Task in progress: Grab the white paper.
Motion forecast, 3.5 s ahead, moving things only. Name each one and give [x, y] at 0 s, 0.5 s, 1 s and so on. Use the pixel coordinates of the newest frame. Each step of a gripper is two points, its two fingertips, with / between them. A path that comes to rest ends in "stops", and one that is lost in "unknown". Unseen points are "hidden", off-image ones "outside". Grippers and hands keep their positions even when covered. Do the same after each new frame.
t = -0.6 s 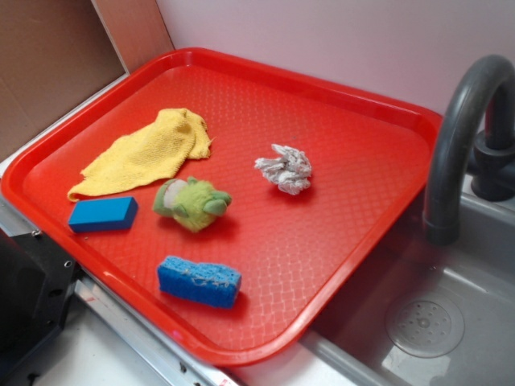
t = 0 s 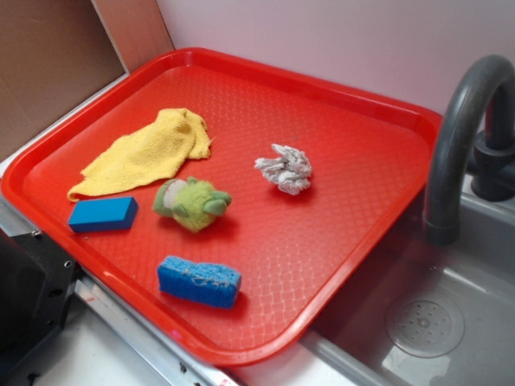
crumpled white paper: [285, 169] [285, 169] [285, 169] [285, 169] [285, 169] [284, 172] [257, 151] [193, 86]
black robot gripper: outside outside outside [226, 135]/[278, 135] [255, 166]/[306, 169] [266, 179]/[302, 182] [248, 153]/[265, 155] [183, 81]/[194, 85]

